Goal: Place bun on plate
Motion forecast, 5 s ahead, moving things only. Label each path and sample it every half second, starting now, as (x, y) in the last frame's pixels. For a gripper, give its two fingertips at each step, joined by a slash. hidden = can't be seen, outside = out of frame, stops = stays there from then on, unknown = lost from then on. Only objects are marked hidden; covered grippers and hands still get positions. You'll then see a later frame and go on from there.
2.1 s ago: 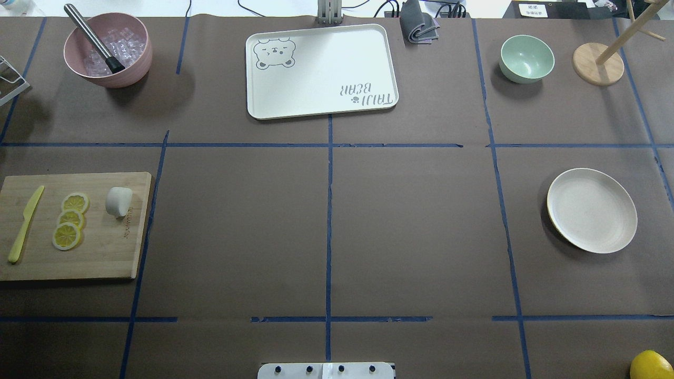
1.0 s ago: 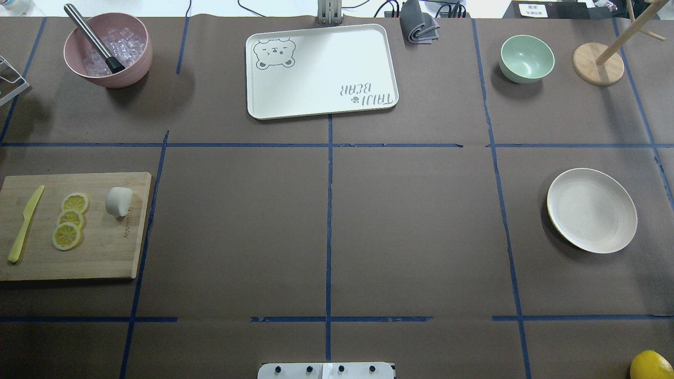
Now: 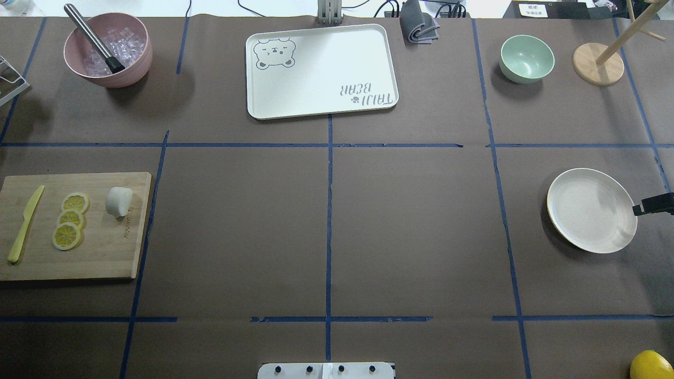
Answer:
round white plate: (592, 211) (592, 211) (573, 203) (514, 181) (455, 158) (368, 165) (331, 192) (324, 200) stops
robot's right gripper: (634, 211)/(668, 210) (617, 217)/(650, 215) (622, 217)/(632, 217) (602, 202)/(604, 202) (508, 161)/(510, 161) (404, 172)/(405, 173) (366, 206)/(367, 206) (363, 202)/(382, 210) (403, 173)/(443, 179) (501, 150)/(543, 147) (646, 157)/outside

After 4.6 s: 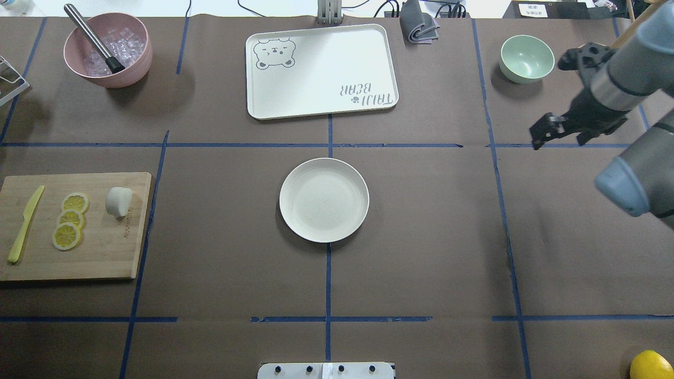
white bun: (119, 201) (119, 201) (119, 201) (119, 201) (119, 201) (119, 201) (119, 201) (127, 198) (187, 188) hidden hidden
robot's left gripper: outside outside outside outside (18, 170)/(56, 175) (80, 191)/(118, 196) (105, 202)/(133, 206) (121, 202)/(133, 204) (168, 181)/(181, 181) (271, 199)/(285, 197) (320, 209)/(334, 207)
robot's right gripper: (533, 147)/(575, 143) outside outside stops

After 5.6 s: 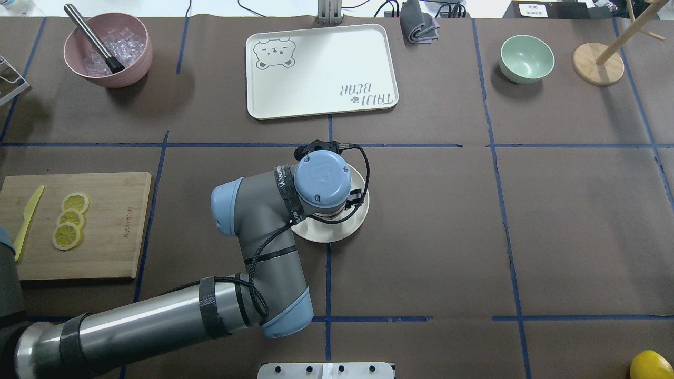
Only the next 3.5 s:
robot's left gripper: (313, 211)/(341, 206) (297, 197)/(339, 194) (187, 167)/(231, 176) (48, 135)/(88, 154) outside outside outside outside

